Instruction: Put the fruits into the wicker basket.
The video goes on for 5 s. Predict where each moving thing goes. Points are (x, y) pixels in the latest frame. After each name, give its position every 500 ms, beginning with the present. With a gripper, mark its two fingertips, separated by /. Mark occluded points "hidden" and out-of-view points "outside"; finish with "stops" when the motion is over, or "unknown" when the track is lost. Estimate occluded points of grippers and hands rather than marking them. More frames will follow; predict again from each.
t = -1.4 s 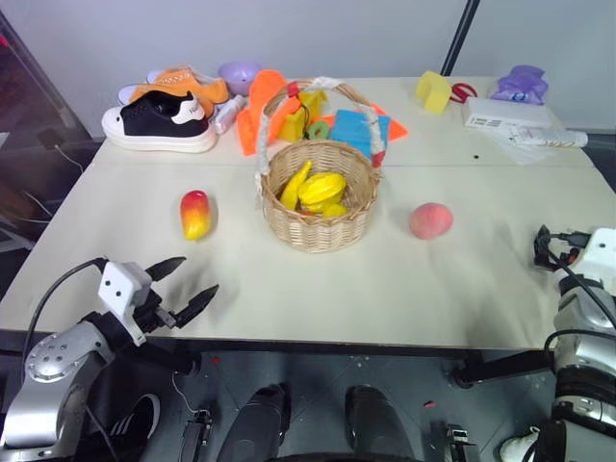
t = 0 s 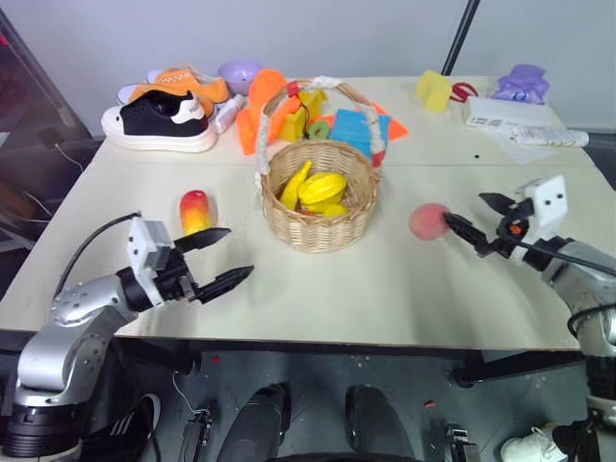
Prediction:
pink peach: (430, 220) (430, 220) (414, 212) (379, 193) (343, 174) (311, 187) stops
red and yellow mango: (195, 215) (195, 215) (195, 215) (195, 215) (195, 215) (195, 215) (195, 215) (199, 213) (210, 202) (225, 185) (264, 171)
left gripper: (231, 230)/(254, 267) (248, 235)/(269, 272) (243, 233)/(266, 268) (226, 223)/(254, 256) (210, 214)/(241, 244) (196, 218)/(231, 242) (147, 189)/(191, 199) (166, 193)/(200, 193) (192, 195)/(225, 195) (207, 183)/(241, 188) (245, 167)/(281, 179)
right gripper: (443, 214)/(478, 194) (425, 215)/(461, 201) (397, 212)/(433, 199) (358, 199)/(396, 183) (319, 186)/(360, 167) (302, 186)/(334, 159) (333, 251)/(352, 206) (333, 264)/(349, 215) (331, 253)/(350, 206) (337, 236)/(359, 193) (350, 215)/(377, 176)

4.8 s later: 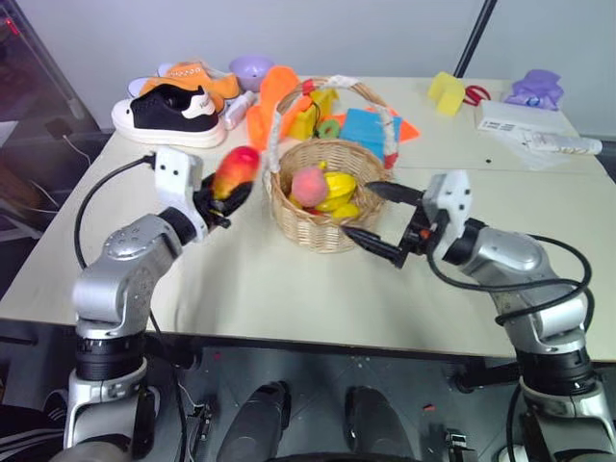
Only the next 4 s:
pink peach: (309, 187) (306, 185) (303, 184) (302, 184) (303, 177) (393, 153) (527, 158) (553, 172) (553, 173)
red and yellow mango: (235, 174) (296, 179) (339, 189) (340, 189) (342, 187) (433, 186) (558, 201) (573, 217) (573, 218)
wicker basket: (320, 179) (320, 179) (320, 179) (320, 179) (325, 175) (419, 164) (543, 176) (558, 193) (558, 194)
left gripper: (216, 175)/(251, 183) (277, 161)/(313, 179) (301, 163)/(335, 189) (214, 208)/(246, 239) (186, 229)/(218, 262) (211, 211)/(238, 247) (250, 198)/(269, 237) (257, 202)/(273, 240) (228, 198)/(254, 227)
right gripper: (340, 226)/(365, 185) (356, 206)/(386, 170) (364, 188)/(399, 159) (362, 163)/(398, 149) (370, 153)/(391, 148) (469, 168)/(485, 154) (593, 210)/(609, 186) (602, 217)/(614, 212) (468, 233)/(498, 221)

